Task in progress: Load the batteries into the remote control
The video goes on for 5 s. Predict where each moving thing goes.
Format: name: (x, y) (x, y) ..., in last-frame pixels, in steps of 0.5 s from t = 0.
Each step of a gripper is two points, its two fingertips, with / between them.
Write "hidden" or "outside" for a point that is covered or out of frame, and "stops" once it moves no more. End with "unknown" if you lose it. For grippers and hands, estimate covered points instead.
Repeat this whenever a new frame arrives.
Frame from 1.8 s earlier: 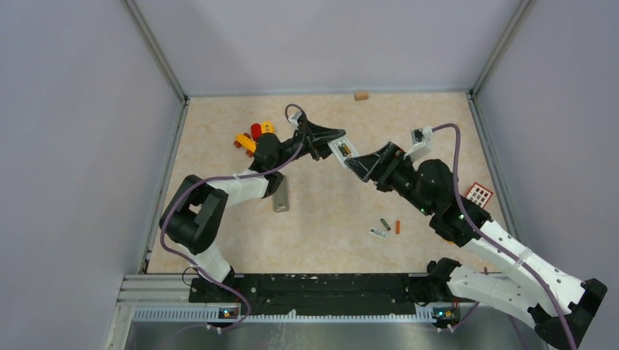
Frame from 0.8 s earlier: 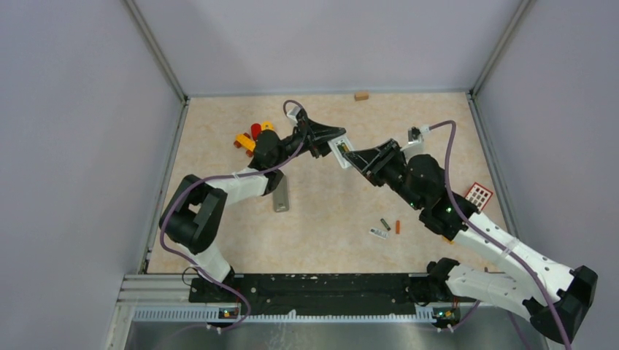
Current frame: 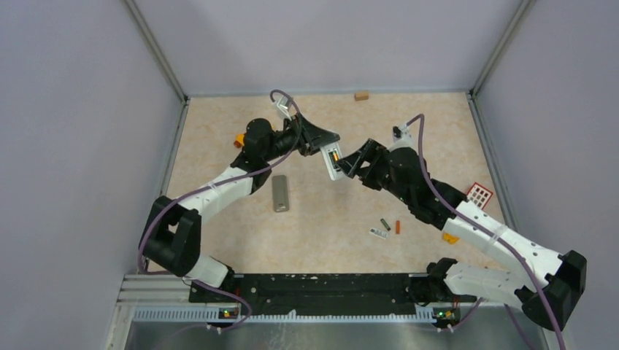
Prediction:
white remote control: (333, 161) (318, 172) (310, 179) (305, 177) (303, 175) (301, 174) (303, 174) (306, 173) hidden hidden hidden
small white battery cover: (378, 233) (378, 233) (378, 233) (378, 233) (377, 236) (376, 241) (365, 226) (349, 206) hidden hidden hidden
robot's left gripper: (336, 137)/(338, 135) (322, 146)/(325, 145) (314, 161)/(317, 160) (307, 154)/(309, 153) (306, 152)/(308, 152) (304, 151)/(307, 150) (304, 151)/(306, 150) (306, 150)/(309, 149) (308, 157)/(310, 156) stops
robot's right gripper: (338, 161)/(356, 169) (354, 183)/(367, 183) (366, 226)/(384, 222) (361, 230)/(380, 225) (363, 235)/(382, 230) (371, 242)/(381, 239) (375, 243)/(381, 242) (354, 216)/(359, 213) (320, 201)/(324, 197) (307, 189)/(312, 185) (314, 191)/(319, 188)

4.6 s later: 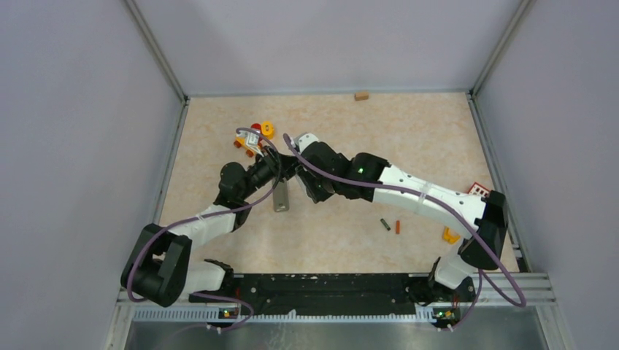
robot's right gripper: (310, 192)/(315, 188) (313, 192)/(318, 189) (312, 190)/(317, 187) (312, 190)/(317, 186) (312, 191)/(317, 188) (312, 192)/(317, 189) (311, 191)/(317, 188) (311, 192)/(316, 189) (308, 194)/(316, 189) (299, 194)/(320, 183) (305, 182)/(330, 177)

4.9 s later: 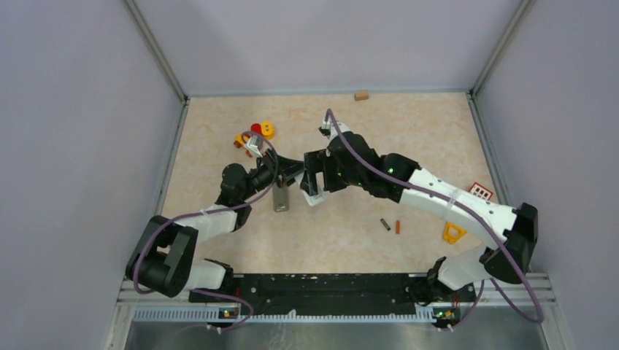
small white battery cover: (311, 189) (309, 181) (309, 178) (308, 176) (307, 174) (307, 175) (307, 176) (308, 180) (311, 187) (313, 189) (316, 191)
robot's left gripper: (310, 165)/(310, 163) (309, 161)/(309, 158) (308, 158)/(307, 154) (308, 156)/(307, 153) (307, 154)/(305, 151) (307, 154)/(305, 151) (308, 156)/(306, 153) (309, 156)/(307, 153) (312, 161)/(311, 157) (314, 167)/(314, 164) (314, 166)/(314, 163)
robot's right gripper: (302, 185)/(327, 178) (318, 181)/(338, 187) (310, 178)/(324, 186) (312, 179)/(319, 188) (311, 179)/(316, 187) (306, 177)/(312, 185) (306, 176)/(313, 184) (301, 176)/(308, 184) (308, 172)/(313, 178) (308, 179)/(315, 185) (311, 181)/(322, 189)

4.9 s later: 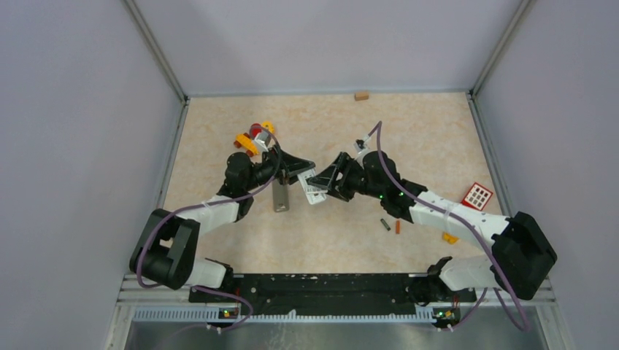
white remote control: (312, 186) (313, 186) (314, 186) (314, 186) (316, 187) (328, 193) (328, 198) (324, 201) stops
small white battery cover: (315, 190) (319, 192) (320, 192) (320, 194) (324, 195) (337, 193) (344, 195) (345, 198) (336, 204) (328, 213) (324, 218)
robot's left gripper: (314, 166)/(314, 163) (315, 168)/(315, 164) (315, 169)/(316, 165) (315, 169)/(316, 165) (314, 170)/(315, 166) (328, 177)/(331, 174) (319, 188)/(326, 179) (303, 201)/(318, 182) (307, 186)/(326, 184) (316, 206)/(321, 212) (324, 212)/(325, 216)
robot's right gripper: (311, 181)/(321, 188) (315, 185)/(326, 193) (319, 186)/(327, 192) (325, 189)/(327, 191) (330, 191)/(330, 191) (347, 188)/(347, 188) (353, 190)/(353, 190) (354, 194)/(354, 195) (341, 193)/(341, 193) (329, 204)/(329, 204) (325, 209)/(325, 209)

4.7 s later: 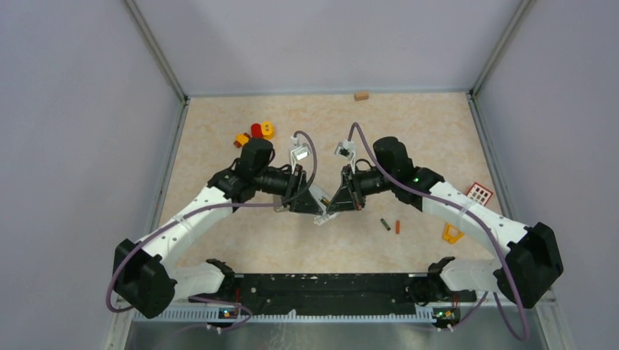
small white battery cover: (325, 218) (324, 219) (322, 221) (323, 220) (325, 196) (323, 158) (314, 140) (308, 136) (308, 143) (309, 160) (311, 184)
robot's left gripper: (320, 207)/(323, 211) (325, 214)/(325, 215) (325, 216)/(326, 220) (324, 219)/(324, 219) (329, 200)/(329, 200) (323, 153)/(323, 153) (310, 134)/(310, 134) (305, 132)/(305, 132) (305, 134)/(305, 134) (297, 148)/(305, 143) (310, 174)/(311, 175)
robot's right gripper: (327, 209)/(327, 209) (324, 211)/(324, 211) (323, 211)/(324, 211) (323, 212)/(323, 212) (321, 188)/(329, 184) (338, 171)/(342, 176) (327, 156)/(330, 156) (312, 143)/(314, 141) (309, 146)/(309, 146) (315, 162)/(315, 162) (313, 185)/(313, 185)

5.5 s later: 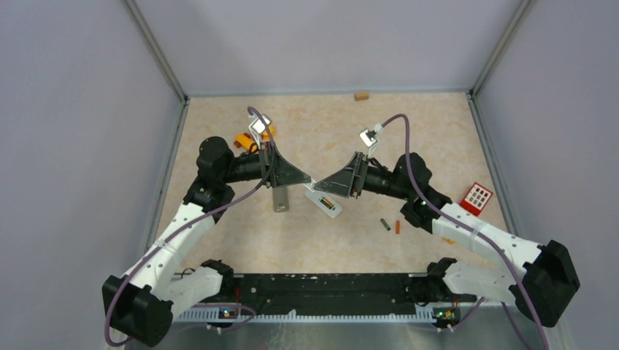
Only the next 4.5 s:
small white battery cover: (311, 184) (311, 168) (311, 168) (311, 167) (311, 165) (317, 178) (327, 225) (335, 218) (340, 212) (330, 203)
robot's left gripper: (310, 176)/(310, 176) (309, 161)/(309, 161) (309, 160)/(309, 160) (309, 159)/(309, 159) (310, 159)/(310, 159) (297, 168)/(308, 161) (286, 196)/(301, 187) (291, 196)/(306, 187) (290, 196)/(306, 186) (292, 199)/(303, 193)
robot's right gripper: (315, 184)/(318, 183) (322, 173)/(325, 174) (314, 162)/(315, 162) (314, 162)/(314, 163) (312, 166)/(313, 167) (321, 179)/(321, 179) (326, 225)/(327, 225) (335, 216)/(336, 216) (340, 209)/(341, 209) (330, 197)/(331, 198)

